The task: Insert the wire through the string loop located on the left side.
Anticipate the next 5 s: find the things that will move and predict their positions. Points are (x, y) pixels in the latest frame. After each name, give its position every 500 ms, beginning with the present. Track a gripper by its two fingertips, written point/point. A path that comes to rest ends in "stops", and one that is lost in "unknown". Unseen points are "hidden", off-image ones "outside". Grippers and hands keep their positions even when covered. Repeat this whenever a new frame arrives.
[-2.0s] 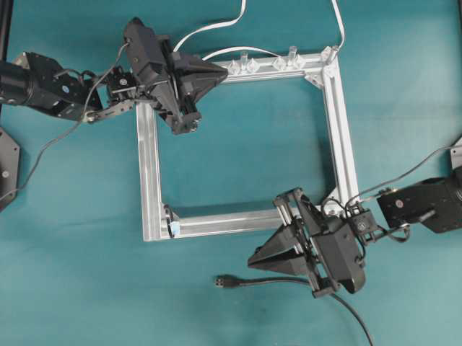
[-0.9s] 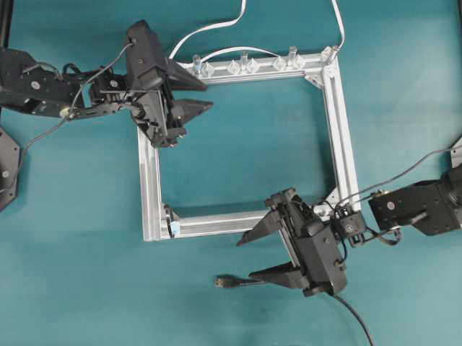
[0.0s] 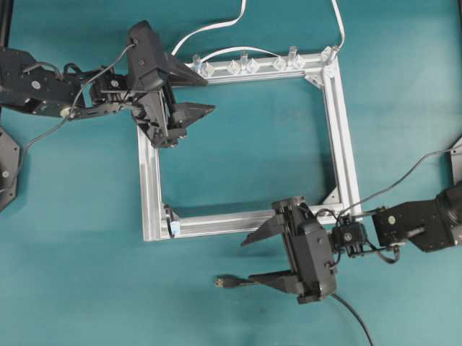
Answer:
black USB cable: (297, 281) (297, 281) (297, 281) (297, 282) (297, 284) (297, 284) (298, 283) (303, 280) (303, 279) (303, 279) (303, 265)
robot's left gripper: (205, 78)/(216, 113) (199, 80)/(210, 117) (175, 87)/(184, 125) (161, 91)/(170, 129) (152, 93)/(161, 131) (148, 93)/(157, 131) (148, 94)/(157, 132) (149, 97)/(157, 135) (150, 102)/(157, 141) (151, 103)/(157, 142) (151, 110)/(156, 149)
robot's right gripper: (252, 285)/(243, 244) (246, 293)/(238, 252) (242, 302)/(236, 262) (243, 299)/(239, 260) (247, 289)/(246, 281) (247, 289)/(246, 282) (247, 290)/(245, 282) (243, 289)/(241, 281) (242, 291)/(240, 283) (242, 290)/(240, 283) (238, 279)/(236, 271)

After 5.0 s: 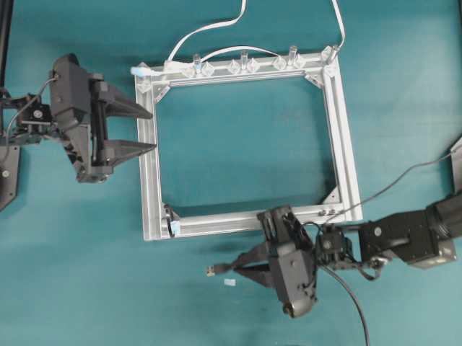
black USB cable: (303, 265) (303, 241) (303, 224) (303, 222) (303, 222) (303, 222) (302, 223) (298, 225) (292, 225) (283, 224) (275, 223)
robot's left gripper: (150, 111)/(155, 151) (135, 136)/(135, 177) (127, 154)/(124, 195) (124, 161)/(119, 202) stops
robot's right gripper: (237, 276)/(235, 269) (226, 243)/(225, 236) (221, 221)/(220, 213) (220, 219)/(220, 211) (221, 219)/(220, 211) (220, 219)/(220, 211) (220, 219)/(220, 211) (221, 219)/(220, 211) (203, 226)/(203, 218) (193, 217)/(192, 210) (180, 219)/(179, 211)

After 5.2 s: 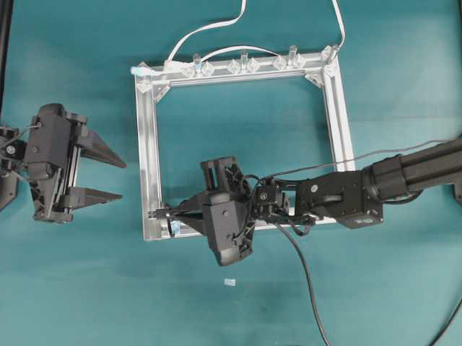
black USB cable: (271, 222) (270, 222) (269, 221) (269, 221) (269, 221) (269, 221) (269, 221) (269, 226) (268, 228) (264, 233) (259, 251)
robot's left gripper: (124, 161)/(119, 202) (124, 162)/(119, 202) (124, 163)/(118, 204) (135, 180)/(127, 220) (151, 186)/(144, 226) (164, 196)/(156, 235) (160, 208)/(158, 224) (161, 209)/(158, 225) (161, 211)/(158, 227) (158, 211)/(155, 227) (118, 208)/(115, 225)
robot's right gripper: (176, 219)/(176, 211) (174, 218)/(173, 210) (174, 218)/(173, 210) (173, 218)/(172, 211) (173, 219)/(173, 211) (173, 219)/(173, 211) (173, 218)/(173, 211) (177, 221)/(176, 214) (180, 242)/(175, 192) stops

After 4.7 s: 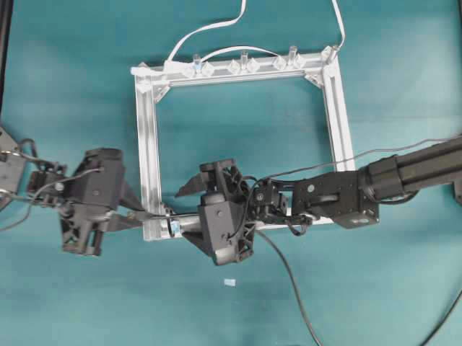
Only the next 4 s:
black USB cable: (263, 236) (257, 260) (255, 264) stops
robot's left gripper: (146, 210)/(142, 226) (106, 206)/(102, 222) (96, 204)/(92, 221) (96, 192)/(87, 234) (95, 192)/(87, 231) (94, 182)/(84, 223) (92, 162)/(84, 204) (87, 159)/(80, 201) (85, 159)/(78, 201)
robot's right gripper: (181, 242)/(175, 192) (182, 243)/(177, 194) (182, 243)/(177, 194) (182, 243)/(177, 194) (181, 242)/(175, 192) (185, 217)/(183, 164) (206, 197)/(208, 143) (227, 183)/(231, 127) (229, 183)/(235, 128)

